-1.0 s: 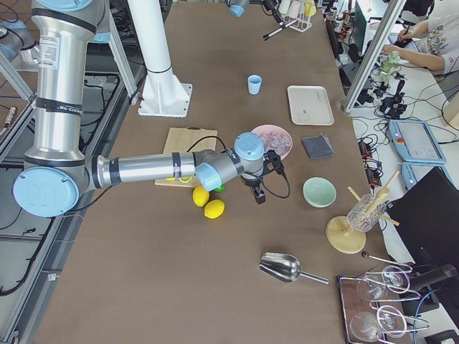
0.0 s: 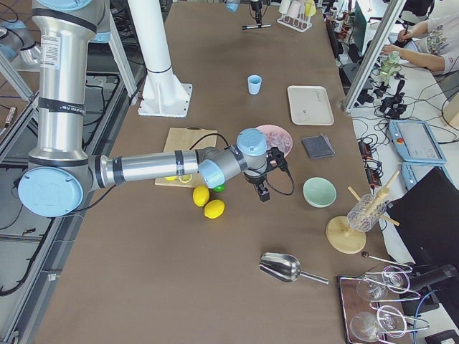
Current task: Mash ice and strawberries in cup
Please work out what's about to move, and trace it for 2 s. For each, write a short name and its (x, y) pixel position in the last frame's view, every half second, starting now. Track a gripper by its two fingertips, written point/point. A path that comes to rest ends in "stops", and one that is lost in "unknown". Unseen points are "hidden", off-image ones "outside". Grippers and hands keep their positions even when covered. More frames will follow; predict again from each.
robot's left gripper: (259, 26)/(259, 28) (263, 22)/(261, 26) outside/(281, 1) outside outside
robot's right gripper: (252, 179)/(263, 198) (254, 178)/(265, 197) (255, 178)/(265, 197) (254, 182)/(264, 203) (266, 184)/(276, 208)

